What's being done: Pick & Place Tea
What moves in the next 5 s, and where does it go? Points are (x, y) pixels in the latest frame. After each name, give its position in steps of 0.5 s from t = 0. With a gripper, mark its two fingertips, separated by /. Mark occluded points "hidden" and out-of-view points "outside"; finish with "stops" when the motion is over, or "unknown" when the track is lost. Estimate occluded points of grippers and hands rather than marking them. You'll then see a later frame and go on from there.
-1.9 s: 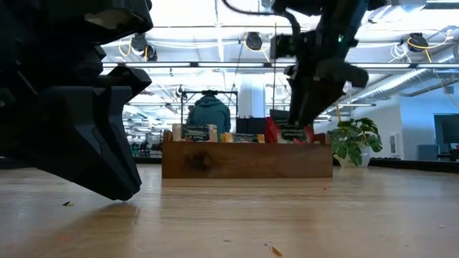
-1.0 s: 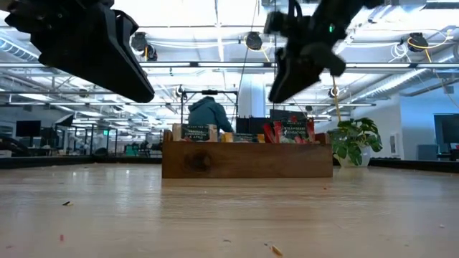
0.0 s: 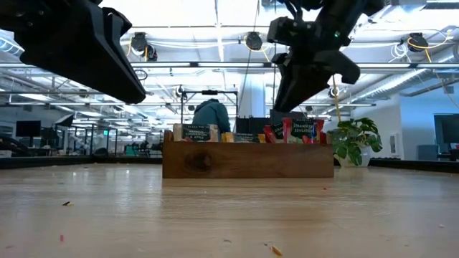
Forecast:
robot's left gripper: (146, 100)/(144, 102) (146, 101)/(143, 102) (140, 99)/(137, 100) (140, 99)/(137, 100) (139, 101)/(136, 102) (129, 121)/(126, 123) (132, 118)/(129, 119) (132, 117)/(129, 119) (121, 114)/(118, 116) (118, 111)/(114, 113) (118, 111)/(114, 113)
robot's right gripper: (279, 109)/(275, 107) (269, 111)/(269, 111) (288, 127)/(288, 127) (290, 113)/(290, 113) (294, 106)/(289, 106) (295, 116)/(290, 116) (297, 119)/(293, 119) (291, 122)/(291, 122) (293, 121)/(293, 121) (304, 128)/(304, 128) (304, 138)/(304, 138)

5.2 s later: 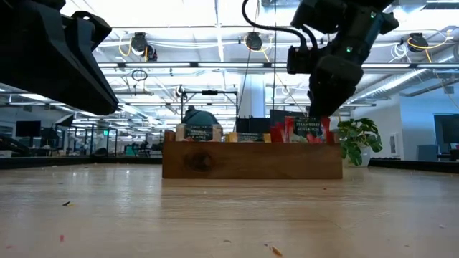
robot's left gripper: (118, 111)/(114, 113) (120, 109)/(117, 111) (132, 130)/(132, 132) (161, 149)/(162, 150) (153, 144)/(153, 145) (152, 14)/(151, 13) outside outside (88, 54)/(85, 53) (92, 66)/(88, 65) (86, 63)/(82, 62)
robot's right gripper: (306, 131)/(306, 131) (308, 100)/(309, 103) (350, 133)/(350, 133) (351, 161)/(351, 161) (342, 151)/(342, 151) (332, 46)/(332, 46) (346, 14)/(346, 14) (356, 32)/(356, 32) (354, 70)/(354, 70) (354, 76)/(354, 76) (358, 57)/(358, 57)

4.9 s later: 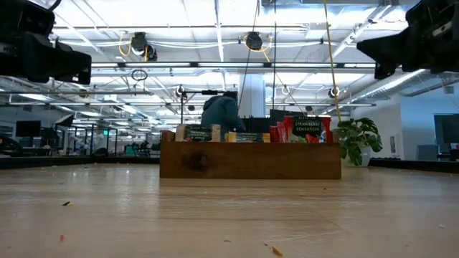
robot's left gripper: (90, 66)/(86, 65) (84, 45)/(79, 43) stops

